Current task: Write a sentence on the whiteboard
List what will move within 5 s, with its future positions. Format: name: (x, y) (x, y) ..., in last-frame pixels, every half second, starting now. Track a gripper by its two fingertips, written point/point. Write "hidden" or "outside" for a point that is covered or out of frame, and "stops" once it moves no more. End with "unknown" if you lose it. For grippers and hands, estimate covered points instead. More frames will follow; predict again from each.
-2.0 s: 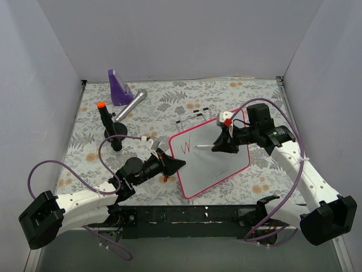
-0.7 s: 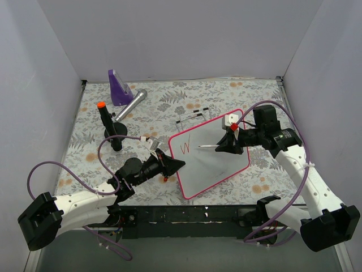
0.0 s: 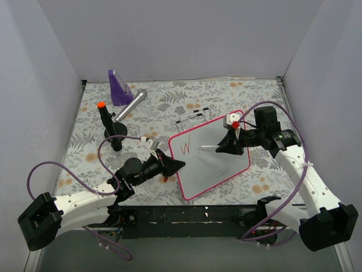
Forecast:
robot's right gripper: (215, 148)/(215, 147) (216, 148)/(216, 147) (214, 154)/(214, 152) (215, 153)/(215, 152) (216, 154)/(216, 152) (216, 154)/(216, 152) (216, 154)/(216, 152) (215, 150)/(215, 148) (212, 147)/(212, 145) (210, 150)/(211, 149) (208, 151)/(208, 150)

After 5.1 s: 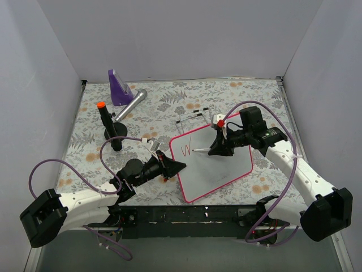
white marker with red tip: (204, 150) (204, 152) (206, 147) (207, 147) (208, 147) (209, 146) (209, 144) (209, 147) (209, 148) (211, 146) (213, 145)
robot's right gripper: (207, 152)/(208, 151) (208, 153)/(208, 152) (211, 150)/(211, 149) (211, 147)/(211, 145) (213, 152)/(213, 150) (214, 148)/(214, 147) (214, 146)/(214, 145) (215, 152)/(215, 151) (213, 149)/(214, 148) (215, 149)/(215, 147) (217, 147)/(217, 145)

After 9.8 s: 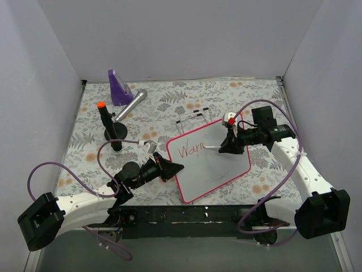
white marker with red tip: (214, 147) (214, 143) (215, 142) (216, 141) (218, 140) (222, 138) (222, 141) (222, 141) (219, 142) stops
robot's right gripper: (218, 149)/(219, 148) (218, 146)/(218, 145) (220, 144)/(220, 143) (221, 149)/(221, 148) (222, 142)/(222, 141) stops

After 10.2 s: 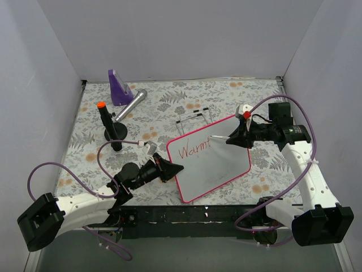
white marker with red tip: (222, 137) (222, 138) (223, 139) (223, 139) (222, 138) (222, 140) (223, 147) (223, 141) (224, 140) (225, 144) (226, 142)
robot's right gripper: (226, 140)/(226, 139) (226, 142)/(227, 140) (227, 143)/(227, 142) (227, 142)/(227, 141) (226, 140)/(226, 139) (226, 143)/(226, 142) (227, 150)/(227, 149) (226, 143)/(227, 141) (227, 142)/(228, 141) (229, 147)/(229, 146) (231, 143)/(231, 141)

